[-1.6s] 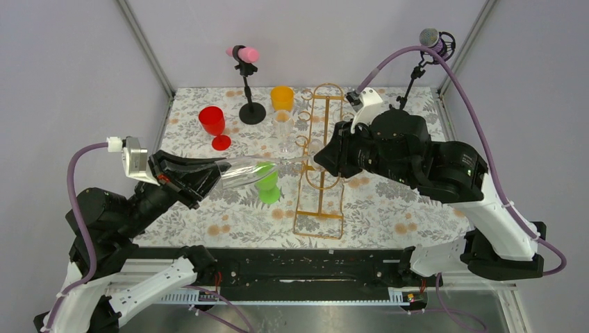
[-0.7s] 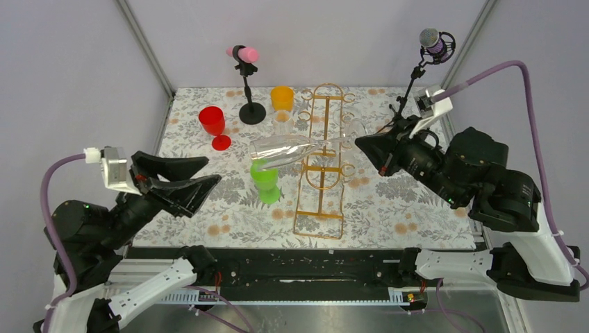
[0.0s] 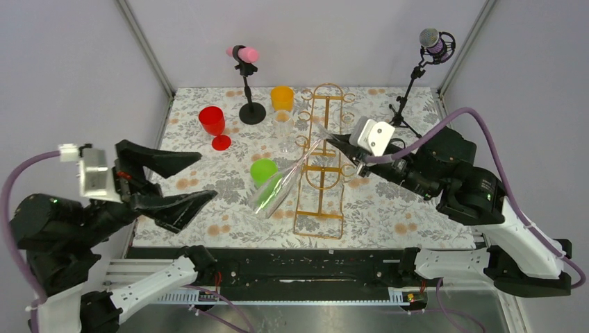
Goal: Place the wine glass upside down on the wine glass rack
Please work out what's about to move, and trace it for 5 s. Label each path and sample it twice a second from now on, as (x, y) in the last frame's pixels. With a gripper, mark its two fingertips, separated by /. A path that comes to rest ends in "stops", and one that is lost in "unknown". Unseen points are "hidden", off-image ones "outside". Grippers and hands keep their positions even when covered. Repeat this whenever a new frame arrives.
clear wine glass: (283, 180) (272, 187) (261, 194) (256, 197) (255, 196) (254, 196) (254, 195) (255, 192) (255, 190) (264, 186) (274, 182)
left gripper: (202, 155)/(217, 192) (227, 164)/(238, 197) (253, 172)/(258, 202) (266, 177)/(269, 202) (268, 181)/(271, 197) (271, 184)/(272, 195) (271, 184)/(273, 193) (269, 181)/(271, 190) (269, 182)/(271, 190) (276, 182)/(279, 189) (284, 181)/(286, 188)
right gripper: (326, 134)/(327, 139) (306, 146)/(307, 151) (286, 158)/(287, 163) (276, 163)/(277, 169) (275, 162)/(276, 168) (275, 162)/(276, 167) (276, 160)/(276, 168) (289, 151)/(284, 166) (318, 140)/(305, 162) (344, 143)/(330, 159) (370, 148)/(356, 156)

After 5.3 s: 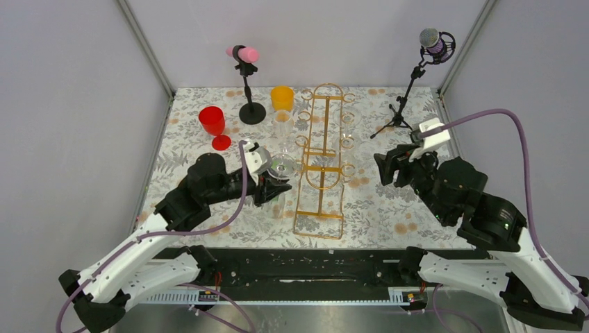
clear wine glass: (281, 178) (285, 176) (290, 176) (293, 178) (293, 178) (291, 177) (290, 177) (292, 178) (296, 179) stops
left gripper: (289, 181)/(292, 187) (293, 178)/(296, 181) (296, 173)/(299, 177) (299, 172)/(302, 176) (299, 171)/(302, 175) (296, 170)/(299, 174) (295, 171)/(298, 176) (299, 175)/(302, 180) (303, 177)/(305, 182) (303, 175)/(307, 183) (301, 172)/(307, 187)
right gripper: (387, 152)/(374, 155) (396, 160)/(382, 163) (401, 171)/(386, 173) (400, 174)/(386, 178) (400, 176)/(386, 179) (399, 177)/(385, 180) stops

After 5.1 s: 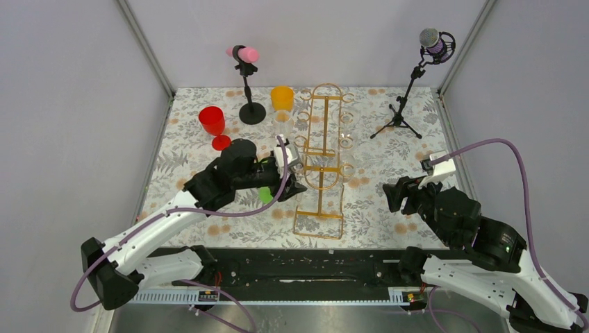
green wine glass: (266, 180) (266, 180) (266, 180) (266, 180) (266, 180) (259, 177) (242, 165) (222, 164) (232, 166) (240, 163) (240, 163)
left gripper: (300, 171)/(306, 189) (272, 167)/(287, 186) (242, 149)/(257, 167) (241, 135)/(254, 161) (252, 146)/(256, 170) (243, 163)/(246, 170) (222, 160)/(224, 164) (192, 166)/(195, 169) (193, 166)/(197, 171) (204, 161)/(207, 166) (204, 161)/(208, 166)
right gripper: (397, 181)/(382, 185) (400, 180)/(383, 183) (401, 175)/(382, 177) (405, 177)/(387, 179) (404, 178)/(386, 180) (408, 176)/(389, 178) (418, 170)/(400, 170) (416, 133)/(396, 140) (337, 131)/(321, 139) (304, 127)/(289, 136) (284, 129)/(276, 136)

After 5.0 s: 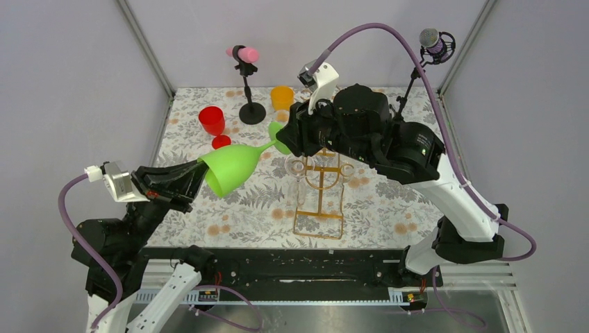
green wine glass: (240, 163) (250, 164) (259, 174) (249, 197) (234, 203) (227, 206) (227, 206) (231, 208) (228, 207) (231, 206) (240, 186)
left gripper: (204, 161)/(208, 166) (202, 159)/(214, 171) (202, 159)/(223, 183) (216, 165)/(230, 194) (230, 176)/(234, 198) (232, 188)/(235, 199) (235, 191)/(239, 199) (236, 193)/(240, 199) (234, 191)/(237, 198) (235, 191)/(239, 197) (247, 169)/(250, 173)
right gripper: (283, 130)/(275, 136) (290, 132)/(288, 136) (293, 142)/(292, 146) (269, 164)/(268, 169) (253, 176)/(252, 181) (241, 186)/(241, 192) (239, 187)/(239, 192) (239, 187)/(239, 192) (238, 186)/(238, 191) (249, 173)/(243, 200) (320, 133)/(302, 162)

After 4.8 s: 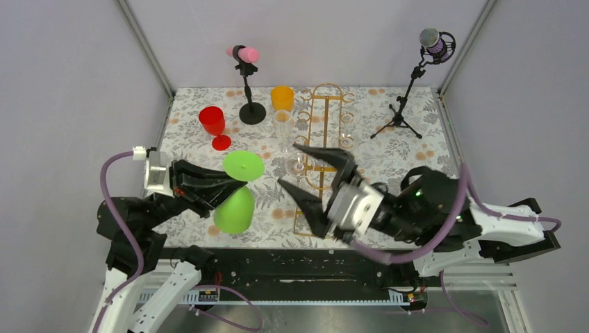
green wine glass: (237, 194) (246, 168) (252, 140) (260, 140) (268, 143) (276, 146) (279, 149) (282, 152) (287, 155) (294, 154) (302, 154)
left gripper: (244, 179)/(247, 183) (255, 148)/(258, 152) (259, 125)/(261, 127) (268, 127)/(270, 130) (275, 131)/(278, 135) (282, 136)/(285, 140) (287, 140)/(289, 144) (291, 143)/(292, 146) (295, 145)/(297, 150) (297, 145)/(298, 151) (293, 141)/(296, 151)
right gripper: (294, 144)/(278, 179) (378, 108)/(354, 125) (416, 125)/(398, 130) (420, 142)/(401, 147) (417, 148)/(400, 152) (414, 152)/(398, 156) (412, 152)/(395, 157) stops

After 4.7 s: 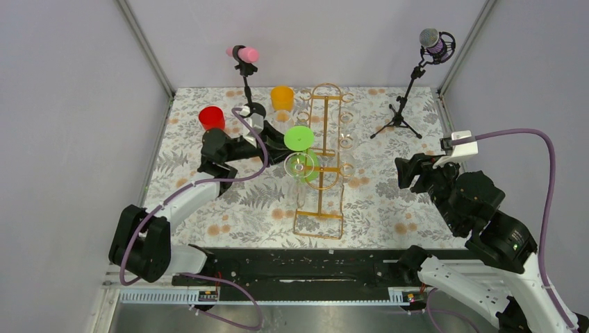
red wine glass: (214, 126) (214, 126) (214, 126) (214, 126) (214, 126) (214, 126) (214, 126) (213, 127) (207, 127) (205, 117) (224, 114)
left gripper: (297, 144)/(299, 151) (290, 138)/(294, 152) (283, 133)/(288, 153) (255, 120)/(270, 132) (205, 75)/(229, 97) (191, 85)/(212, 108) (191, 97)/(208, 115) (196, 112)/(204, 121) (191, 121)/(194, 125) (184, 122)/(187, 125) (195, 117)/(198, 119)
right gripper: (411, 155)/(395, 159) (411, 156)/(394, 160) (410, 156)/(394, 160) (409, 156)/(393, 161) (408, 156)/(391, 161) (407, 158)/(390, 162) (406, 160)/(389, 164) (407, 160)/(390, 165) (410, 161)/(393, 165) (397, 151)/(378, 156) (360, 131)/(339, 141)

